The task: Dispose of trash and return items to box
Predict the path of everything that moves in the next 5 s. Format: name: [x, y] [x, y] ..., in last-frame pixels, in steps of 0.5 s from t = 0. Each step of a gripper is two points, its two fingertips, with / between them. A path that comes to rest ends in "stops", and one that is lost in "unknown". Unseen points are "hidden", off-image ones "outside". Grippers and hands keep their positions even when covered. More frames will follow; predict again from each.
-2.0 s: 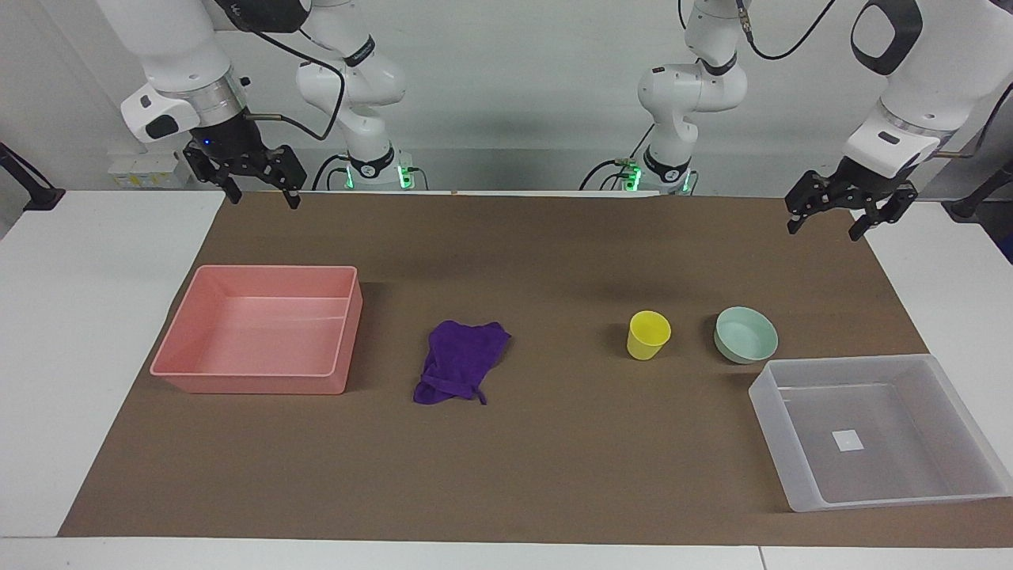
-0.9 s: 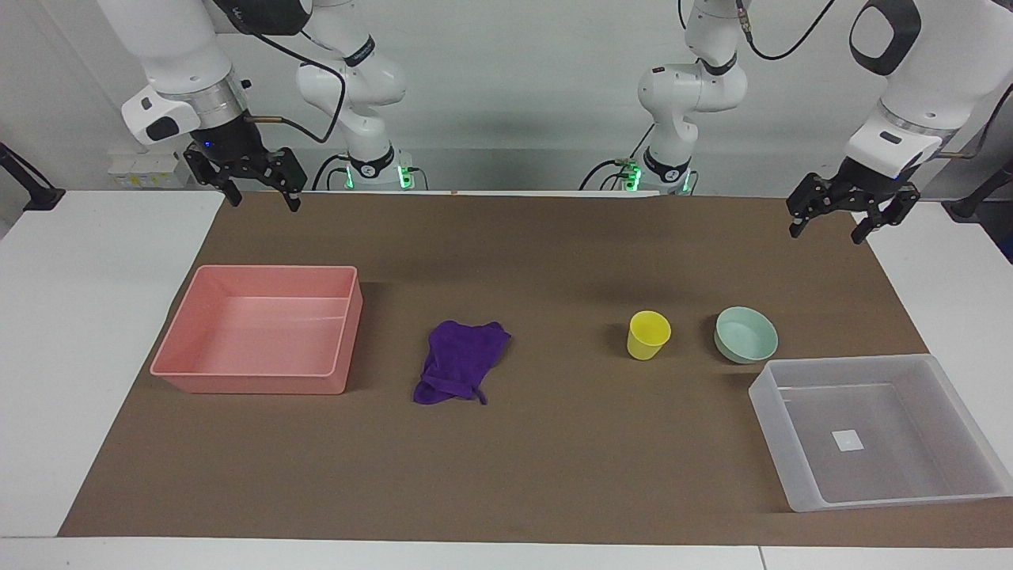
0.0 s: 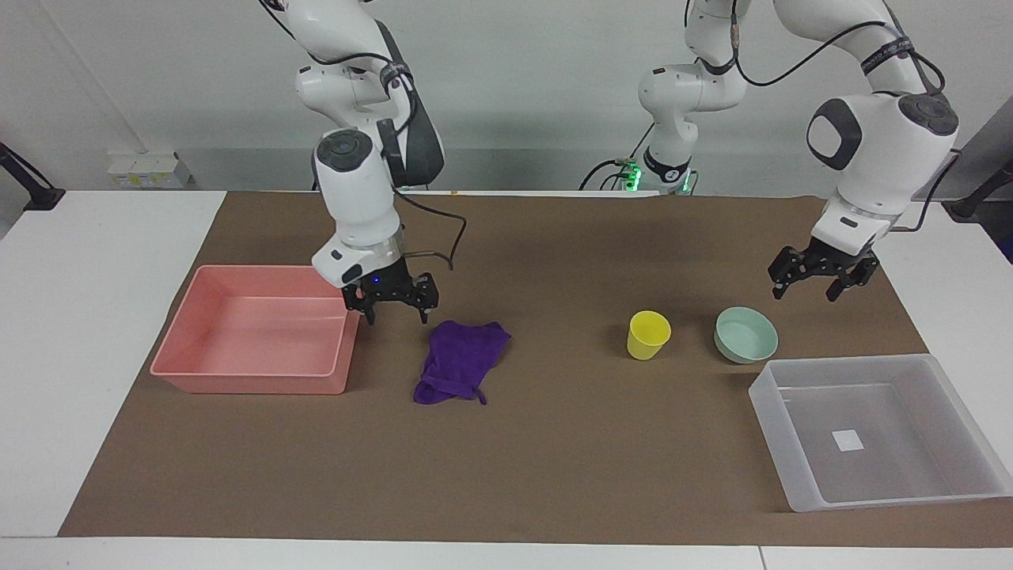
purple cloth: [459, 359] [459, 359] [456, 362] [450, 358] [407, 317] [292, 308] [262, 340] [282, 345] [294, 345] stops
pale green bowl: [745, 336] [745, 336] [745, 336] [741, 336] [755, 337] [803, 354] [862, 418] [866, 446] [849, 451] stops
robot's left gripper: [781, 295]/[831, 296] [767, 326]/[813, 326] [756, 344]/[799, 344] [763, 350]/[776, 350] [781, 340]/[782, 340] [834, 348]/[836, 348] [899, 409]/[900, 409] [900, 441]/[901, 441] [874, 441]/[888, 439] [867, 409]/[918, 405] [754, 341]/[804, 346]
robot's right gripper: [373, 320]/[421, 320] [420, 349]/[464, 345] [437, 353]/[461, 351] [446, 342]/[452, 342] [418, 297]/[424, 298] [296, 281]/[303, 282] [256, 326]/[263, 326] [283, 327]/[290, 328] [262, 326]/[302, 327] [255, 276]/[304, 278] [224, 211]/[276, 217]

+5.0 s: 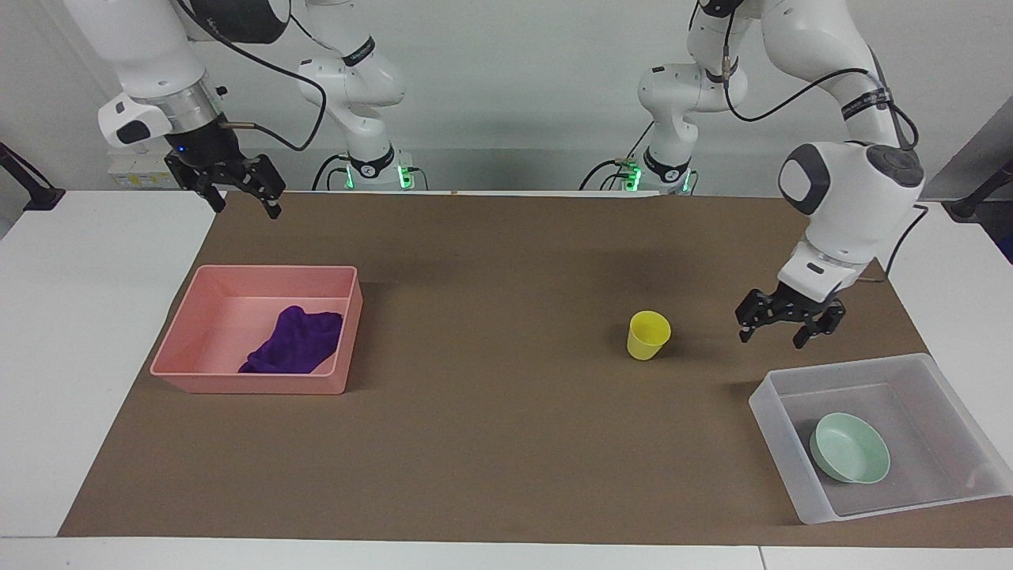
yellow cup: [647, 334] [647, 334] [648, 334] [657, 335] [735, 350] [847, 401] [885, 439] [872, 445] [857, 442] stops
robot's left gripper: [748, 341]/[798, 345] [668, 334]/[714, 341] [649, 335]/[683, 341] [669, 340]/[670, 340] [762, 350]/[763, 350] [873, 395]/[874, 394] [911, 433]/[912, 432] [893, 439]/[894, 439] [868, 433]/[876, 430] [851, 416]/[902, 415] [796, 340]/[854, 346]

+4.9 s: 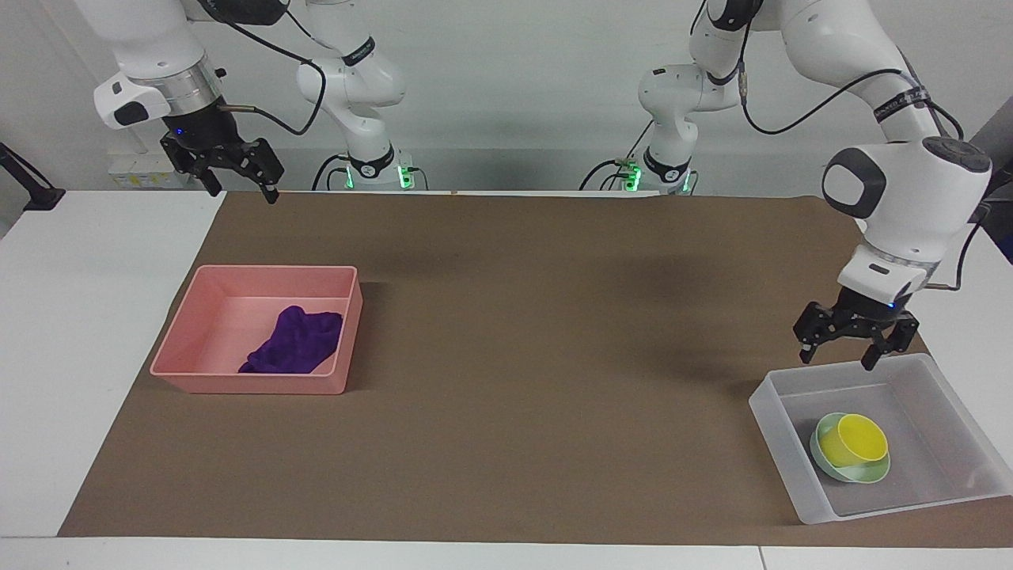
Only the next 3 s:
robot's left gripper: [810, 360]/[867, 365] [783, 271]/[842, 280] [797, 231]/[860, 240] [789, 224]/[850, 234] stops

